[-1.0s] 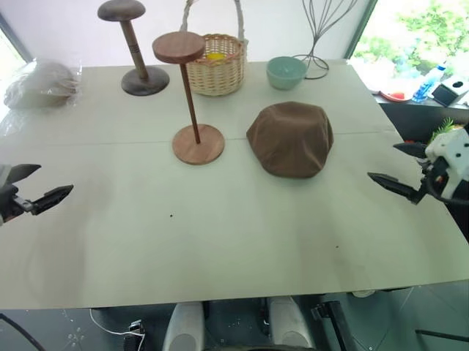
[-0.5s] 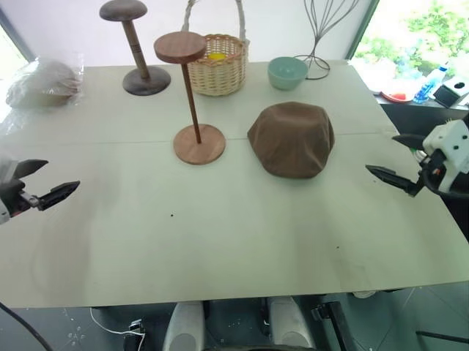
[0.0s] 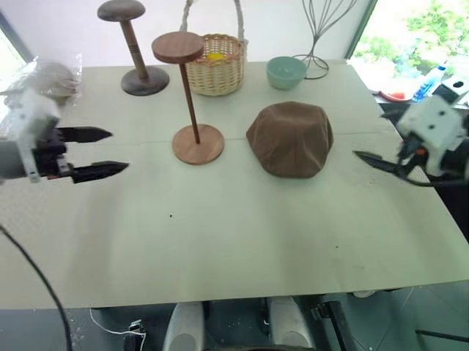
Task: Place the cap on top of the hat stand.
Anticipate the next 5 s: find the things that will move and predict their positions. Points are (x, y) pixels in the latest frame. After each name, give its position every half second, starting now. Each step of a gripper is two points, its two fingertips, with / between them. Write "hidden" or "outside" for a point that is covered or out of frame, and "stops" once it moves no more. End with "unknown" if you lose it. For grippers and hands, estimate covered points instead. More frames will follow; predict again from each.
brown flat cap: (290, 139) (290, 139) (290, 139) (293, 137) (289, 110) (222, 17) (176, 55) (173, 71) (179, 72) (187, 72) (187, 71)
left gripper: (113, 135)/(129, 165) (193, 152)/(188, 188) (199, 146)/(193, 181) (197, 135)/(194, 169) (170, 115)/(177, 146) (93, 79)/(114, 105) (37, 59)/(65, 81) (69, 67)/(95, 93) (125, 72)/(143, 112) (178, 86)/(189, 135) (205, 81)/(206, 125)
right gripper: (380, 116)/(353, 151) (315, 162)/(305, 192) (299, 148)/(295, 177) (298, 148)/(296, 162) (303, 113)/(301, 120) (252, 15)/(251, 21) (194, 53)/(195, 60) (188, 63)/(193, 96) (236, 73)/(227, 113) (302, 78)/(291, 116) (322, 75)/(306, 109)

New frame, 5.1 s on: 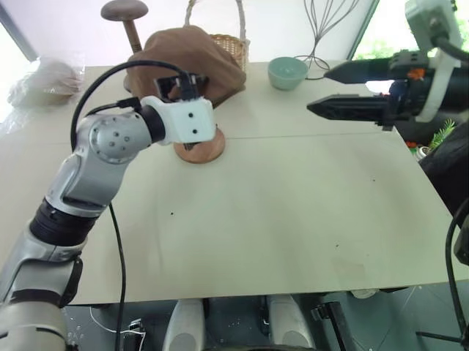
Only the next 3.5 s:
brown flat cap: (186, 71) (180, 69) (184, 65) (191, 61) (180, 66) (190, 73) (185, 76) (185, 76)
left gripper: (209, 79)/(208, 121) (218, 101)/(219, 105) (204, 78)/(204, 87) (183, 53)/(181, 69) (161, 70)/(163, 92) (136, 75)/(154, 127) (89, 100)/(105, 140) (54, 100)/(63, 127)
right gripper: (323, 75)/(306, 107) (325, 73)/(306, 105) (325, 80)/(308, 111) (328, 81)/(311, 112) (332, 69)/(319, 104) (330, 66)/(318, 100) (325, 67)/(315, 97) (326, 68)/(318, 95)

